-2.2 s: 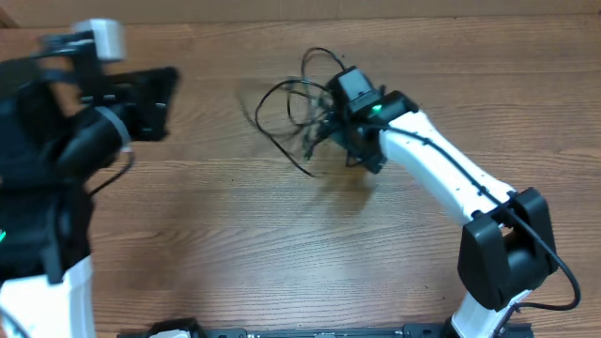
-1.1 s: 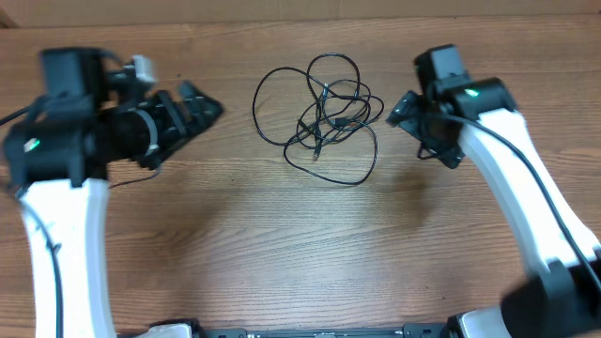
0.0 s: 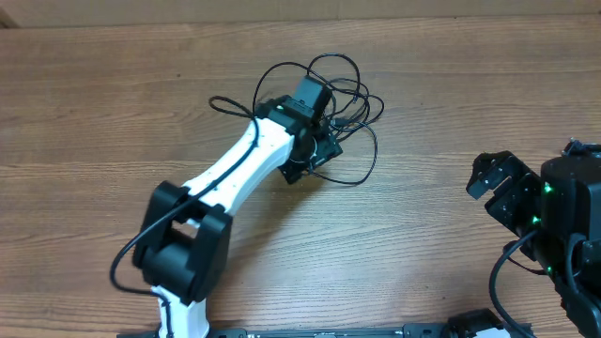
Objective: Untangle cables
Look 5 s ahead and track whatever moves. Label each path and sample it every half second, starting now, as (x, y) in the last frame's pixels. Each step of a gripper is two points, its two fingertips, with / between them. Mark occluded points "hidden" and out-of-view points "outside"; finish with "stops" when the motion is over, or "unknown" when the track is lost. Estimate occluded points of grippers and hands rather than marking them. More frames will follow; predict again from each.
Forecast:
short black cable: (308, 112) (314, 111) (314, 110) (312, 117) (311, 124) (292, 142) (261, 167) (185, 179) (132, 186) (160, 182) (113, 203)
black USB cable: (338, 139) (339, 133) (331, 126) (332, 136) (333, 146) (330, 144) (324, 134) (350, 141) (371, 147) (373, 148) (377, 149)
black cable with slim plug: (337, 97) (338, 95) (333, 95) (332, 98) (331, 102) (328, 106) (324, 111) (345, 119) (362, 126) stops
robot's left gripper: (303, 173)/(331, 154) (309, 170)/(309, 169) (297, 112)/(297, 112) (288, 123)/(288, 123) (308, 122)/(308, 122) (284, 156)/(284, 157) (214, 159)/(215, 159) (114, 166)/(115, 166) (101, 170)/(102, 169) (134, 166)/(135, 166) (64, 195)/(66, 194)
robot's right gripper: (479, 163)/(528, 201) (479, 170)/(529, 207) (440, 153)/(486, 187) (361, 135)/(401, 158) (294, 140)/(333, 152) (322, 122)/(362, 144) (351, 143)/(390, 165) (412, 142)/(448, 171) (413, 149)/(451, 175) (412, 140)/(453, 164) (424, 121)/(466, 149)

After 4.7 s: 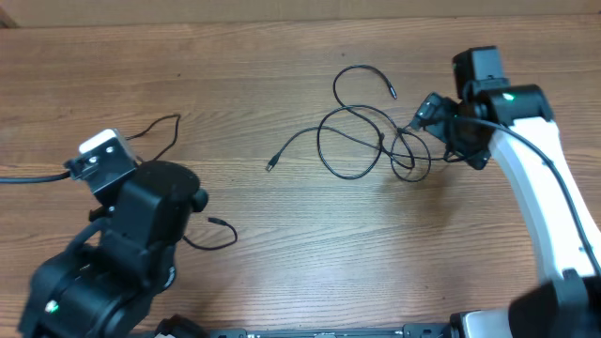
short black cable: (169, 186) (75, 214) (56, 225) (66, 207) (53, 208) (48, 204) (43, 218) (39, 232) (34, 237) (31, 229) (28, 221)
robot's left gripper: (143, 173)/(143, 172) (20, 210)/(21, 209) outside (16, 213)/(16, 213) (13, 230)/(13, 230) (34, 231)/(34, 231) (52, 207)/(51, 207) outside outside (13, 295)/(12, 295) (69, 289)/(40, 273)
robot's right gripper: (420, 122)/(462, 150) (422, 122)/(464, 150) (422, 125)/(464, 153) (422, 128)/(465, 156) (422, 128)/(465, 156) (422, 128)/(465, 156) (422, 129)/(465, 157) (423, 132)/(465, 161) stops

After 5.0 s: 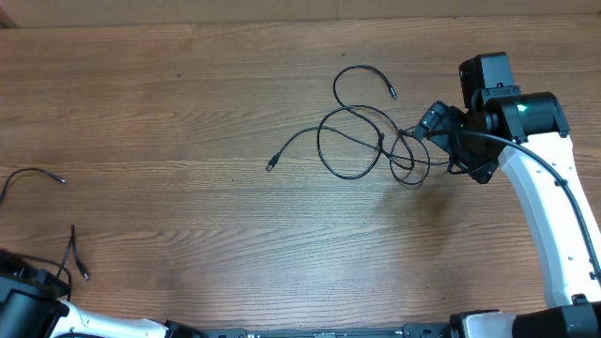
short black cable: (28, 221) (32, 197) (48, 196) (67, 186) (106, 181) (108, 183) (89, 168) (79, 207) (42, 273) (29, 232) (35, 224)
robot's left gripper: (69, 289)/(40, 273) (81, 236)/(66, 202) (92, 228)/(92, 228) (115, 211)/(115, 211) (172, 201)/(172, 200) (139, 179)/(139, 179) (97, 135)/(97, 135) (37, 168)/(37, 168) outside (8, 170)/(7, 169) (33, 209)/(32, 207)
robot's right gripper: (421, 134)/(463, 164) (421, 134)/(463, 164) (421, 133)/(463, 163) (421, 130)/(462, 160) (421, 130)/(463, 159) (420, 128)/(462, 157) (420, 129)/(462, 158) (417, 142)/(458, 170) (410, 159)/(451, 187) (409, 156)/(449, 183) (409, 152)/(448, 180)

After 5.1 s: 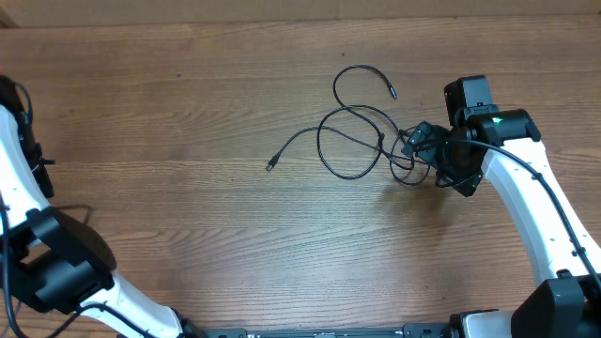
short black cable: (38, 225) (57, 220) (75, 215) (84, 225) (90, 238) (92, 235) (92, 235) (92, 235) (92, 235) (93, 234) (86, 228)
robot's left gripper: (36, 212)/(36, 211) (78, 191)/(78, 190) (100, 168)/(100, 168) (108, 171)/(112, 166) (106, 164)/(112, 156) (92, 165)/(103, 152) (16, 206)/(40, 146) (53, 292)/(59, 240) (50, 270)/(66, 235) (90, 248)/(92, 246) (68, 230)/(68, 230)
robot's right gripper: (409, 152)/(448, 179) (408, 148)/(447, 175) (407, 148)/(446, 176) (406, 147)/(445, 175) (404, 147)/(443, 175) (397, 144)/(435, 170) (353, 151)/(394, 167) (355, 157)/(398, 170) stops

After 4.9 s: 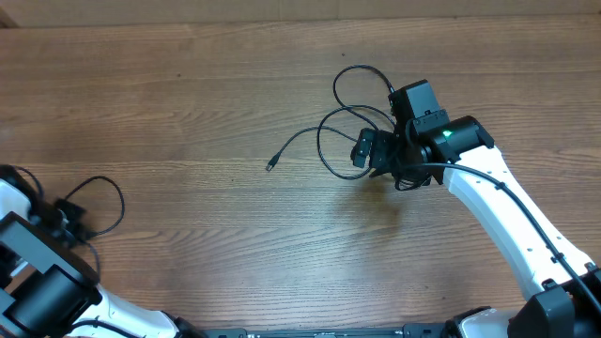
short black cable: (91, 233) (51, 197) (21, 178) (35, 225) (19, 178) (52, 203) (87, 228) (92, 226) (86, 215) (77, 217) (73, 218)
robot's left gripper: (80, 240)/(80, 240) outside outside outside outside outside (40, 227)/(40, 224) (80, 241)/(68, 207) (86, 187)/(89, 143) (43, 131)/(66, 86) (116, 132)/(166, 108)
robot's right gripper: (355, 156)/(398, 168) (354, 154)/(398, 167) (354, 152)/(397, 165) (353, 152)/(397, 164) (350, 141)/(392, 153) (351, 142)/(393, 155) (351, 145)/(394, 157) (351, 144)/(394, 157) (351, 142)/(393, 154) (354, 152)/(397, 165) (419, 145)/(469, 166)

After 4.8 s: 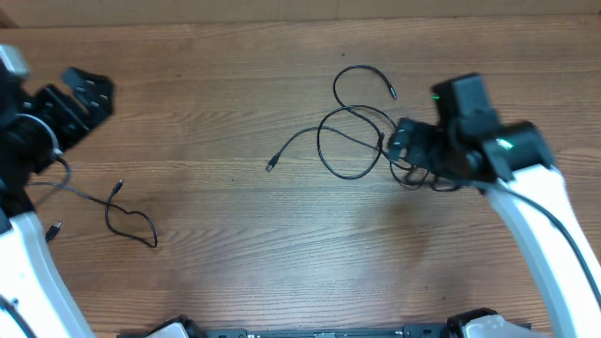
black USB cable: (377, 149) (377, 149) (377, 149) (374, 152) (371, 160) (315, 111) (317, 116) (321, 105) stops
black cable with slim plug: (363, 127) (363, 127) (363, 127) (362, 128) (357, 127) (336, 113) (342, 120) (351, 113) (352, 114) (352, 113) (351, 109)
robot's left gripper: (71, 120)/(110, 84) (164, 163)/(216, 147) (188, 189)/(233, 164) (189, 184)/(233, 158) (191, 184)/(234, 158) (193, 184)/(236, 157) (216, 164)/(261, 151) (266, 149)/(305, 159) (310, 144)/(349, 162) (300, 150)/(332, 166) (308, 149)/(308, 149)
robot's right gripper: (392, 144)/(440, 162) (417, 134)/(467, 152) (384, 147)/(427, 146) (376, 167)/(393, 164) (355, 142)/(355, 142) (334, 84)/(334, 84) (330, 64)/(330, 64) (346, 39)/(346, 39) (346, 40)/(346, 40) (346, 40)/(346, 40) (365, 63)/(365, 63)

